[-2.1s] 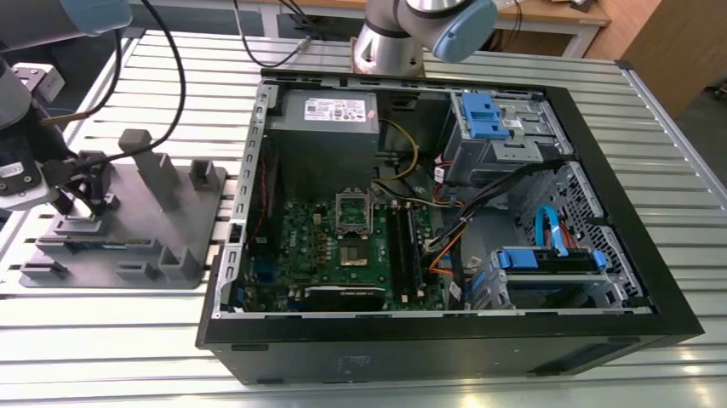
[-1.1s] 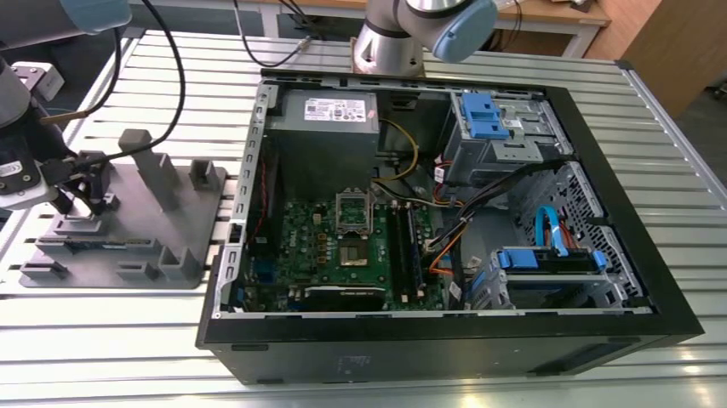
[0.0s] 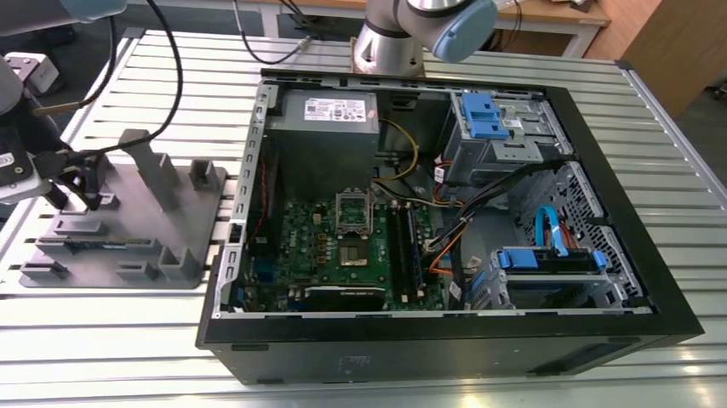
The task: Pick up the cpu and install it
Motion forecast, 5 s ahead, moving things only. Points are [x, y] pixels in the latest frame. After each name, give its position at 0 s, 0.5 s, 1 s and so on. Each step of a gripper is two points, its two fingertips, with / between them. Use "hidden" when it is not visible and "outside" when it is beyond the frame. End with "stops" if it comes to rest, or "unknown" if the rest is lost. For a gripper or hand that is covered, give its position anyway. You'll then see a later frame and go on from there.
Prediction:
silver square CPU: [75, 203] [69, 197] [62, 190] [55, 183] [49, 176] [43, 170] [40, 167] [38, 165] [35, 162] [31, 158] [26, 153]
gripper: [99, 217]/[70, 216] [93, 211]/[64, 210] [87, 204]/[57, 203] [80, 196]/[49, 196] [74, 189]/[42, 189] [69, 183]/[36, 183] [64, 178]/[31, 178] [63, 177]/[30, 177] [62, 177]/[29, 176] [59, 172]/[25, 172] [54, 167]/[20, 167]

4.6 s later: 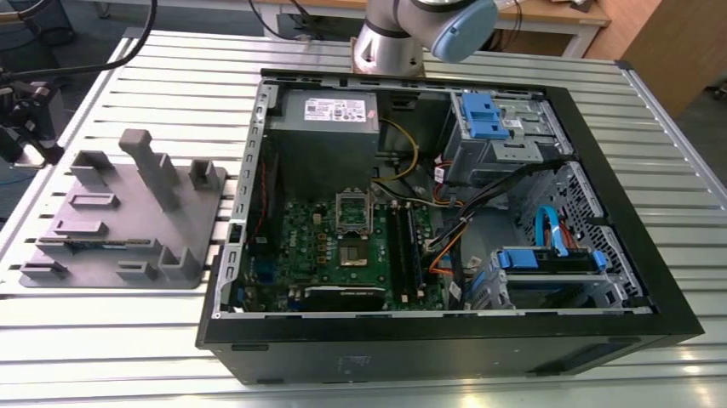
silver square CPU: [31, 158] [25, 152] [19, 146] [15, 141] [11, 136] [6, 131] [4, 129] [3, 128] [3, 127] [6, 127] [11, 127]
gripper: [58, 171]/[24, 171] [53, 166]/[19, 166] [49, 161]/[13, 161] [44, 156]/[8, 155] [39, 151]/[3, 150] [35, 146]/outside [32, 143]/outside [32, 143]/outside [33, 143]/outside [36, 143]/outside [40, 143]/[3, 142]

